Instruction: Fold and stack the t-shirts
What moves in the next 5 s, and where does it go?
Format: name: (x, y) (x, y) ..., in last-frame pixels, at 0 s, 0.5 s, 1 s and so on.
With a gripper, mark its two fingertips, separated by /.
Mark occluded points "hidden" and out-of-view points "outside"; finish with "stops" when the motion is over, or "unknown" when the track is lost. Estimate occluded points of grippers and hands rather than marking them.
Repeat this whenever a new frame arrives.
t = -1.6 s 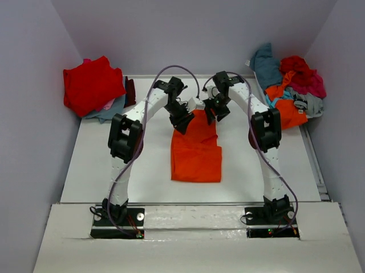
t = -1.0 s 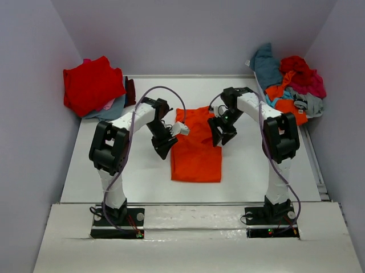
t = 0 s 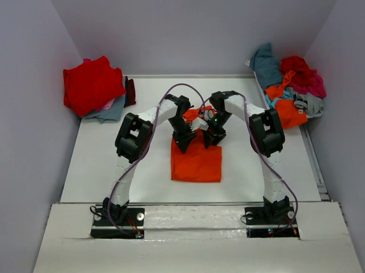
orange t-shirt: (196, 147) (196, 137) (196, 128) (196, 122) stops
robot's left gripper: (184, 149)/(185, 153) (185, 141)/(187, 144) (186, 130)/(189, 134) (184, 125)/(188, 130) (179, 124)/(184, 130) (172, 147)/(176, 153) (174, 151)/(178, 157) (177, 154)/(181, 159) (183, 153)/(188, 156) (184, 154)/(187, 156) (184, 154)/(185, 155)
robot's right gripper: (206, 148)/(213, 147) (204, 141)/(211, 140) (203, 128)/(211, 126) (203, 122)/(212, 118) (207, 125)/(216, 121) (213, 143)/(223, 139) (221, 145)/(232, 142) (218, 149)/(229, 147) (217, 149)/(228, 147) (217, 148)/(225, 147) (218, 149)/(221, 148)

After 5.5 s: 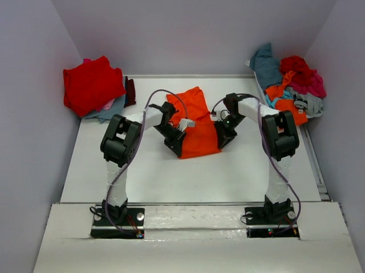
orange t-shirt: (193, 124) (192, 131) (192, 131) (192, 131) (192, 132) (192, 132) (191, 133) (191, 136) (191, 135) (188, 131) (185, 125)
robot's left gripper: (181, 156)/(181, 156) (184, 163)/(184, 163) (182, 164)/(182, 164) (182, 164)/(182, 164) (182, 165)/(182, 165) (182, 165)/(182, 165) (182, 168)/(182, 168) (186, 172)/(186, 172) (191, 164)/(191, 164) (190, 155)/(190, 155) (183, 138)/(183, 138)
robot's right gripper: (219, 148)/(220, 148) (221, 142)/(222, 142) (218, 153)/(225, 152) (215, 158)/(223, 157) (212, 160)/(220, 161) (214, 158)/(218, 158) (217, 155)/(218, 155) (220, 151)/(220, 150) (220, 143)/(220, 143) (215, 129)/(215, 129) (210, 119)/(211, 119)

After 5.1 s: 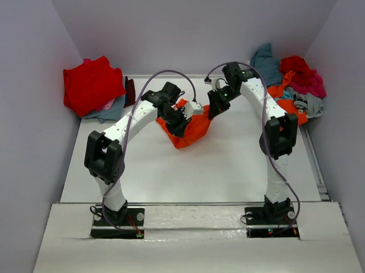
orange t-shirt: (185, 124) (185, 123) (180, 118) (179, 117) (177, 115) (175, 110) stops
robot's left gripper: (183, 137)/(183, 137) (177, 133)/(177, 133) (173, 128)/(173, 128) (165, 122)/(165, 122) (166, 117)/(166, 117) (159, 111)/(159, 111) (152, 106)/(162, 109) (147, 103)/(161, 107) (143, 109)/(158, 115) (145, 113)/(159, 119) (153, 119)/(166, 126)
robot's right gripper: (209, 118)/(210, 118) (204, 114)/(204, 114) (192, 111)/(197, 108) (185, 117)/(197, 109) (190, 108)/(203, 100) (194, 118)/(207, 111) (194, 121)/(207, 114) (193, 119)/(206, 113) (190, 121)/(195, 118) (190, 115)/(191, 114) (189, 106)/(192, 104)

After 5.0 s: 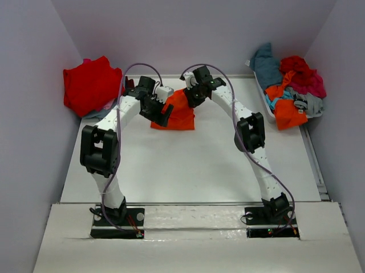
orange t-shirt: (173, 110) (173, 110) (172, 109) (170, 108) (170, 115) (169, 121) (170, 144) (171, 148) (172, 144) stops
robot's left gripper: (153, 119)/(166, 126) (157, 116)/(170, 123) (156, 104)/(169, 110) (149, 97)/(163, 104) (148, 105)/(162, 112) (152, 117)/(164, 126) (154, 134)/(163, 147) (158, 127)/(167, 141) (154, 116)/(166, 128) (149, 119)/(162, 127) (157, 137)/(167, 140)
robot's right gripper: (189, 106)/(192, 104) (190, 94)/(194, 91) (197, 105)/(203, 101) (203, 116)/(208, 112) (202, 116)/(208, 112) (202, 117)/(207, 113) (201, 120)/(207, 116) (201, 122)/(207, 119) (194, 118)/(198, 115) (182, 127)/(186, 125) (180, 135)/(183, 133)

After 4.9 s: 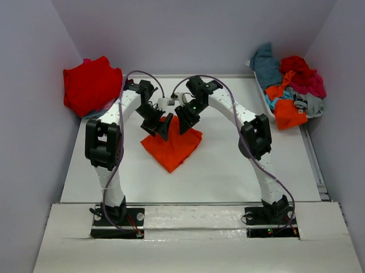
orange t-shirt: (172, 144) (172, 144) (175, 143) (192, 132) (197, 130) (197, 130) (197, 130) (197, 130) (197, 130) (197, 129) (198, 125)
robot's left gripper: (156, 136)/(167, 140) (147, 128)/(158, 130) (146, 127)/(156, 128) (148, 130)/(158, 130) (168, 135)/(177, 137) (171, 142)/(180, 143) (177, 142)/(184, 140) (171, 139)/(180, 138) (154, 126)/(166, 123) (169, 131)/(179, 123) (175, 134)/(184, 125)
robot's right gripper: (180, 134)/(183, 132) (173, 140)/(176, 138) (178, 151)/(181, 149) (197, 137)/(201, 136) (197, 137)/(201, 136) (197, 132)/(202, 131) (196, 133)/(200, 132) (196, 133)/(200, 132) (194, 125)/(198, 124) (194, 127)/(198, 127) (194, 122)/(199, 122)

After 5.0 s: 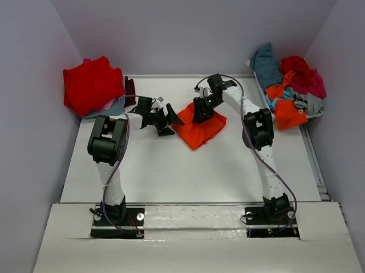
orange t-shirt: (198, 125) (200, 122) (203, 120) (204, 119) (202, 119) (195, 117) (187, 115) (186, 115) (188, 117) (189, 120) (189, 121)
robot's left gripper: (175, 133)/(184, 124) (183, 135)/(191, 126) (189, 131)/(196, 122) (189, 130)/(193, 125) (189, 129)/(189, 128) (170, 123)/(170, 123) (165, 127)/(172, 125) (159, 128)/(171, 127) (155, 119)/(167, 120) stops
robot's right gripper: (193, 123)/(198, 123) (197, 119)/(202, 119) (197, 120)/(202, 120) (197, 118)/(202, 118) (197, 116)/(202, 116) (198, 114)/(203, 113) (200, 118)/(206, 117) (202, 119)/(205, 119) (205, 125)/(207, 125) (208, 134)/(209, 134) (203, 132)/(206, 131)

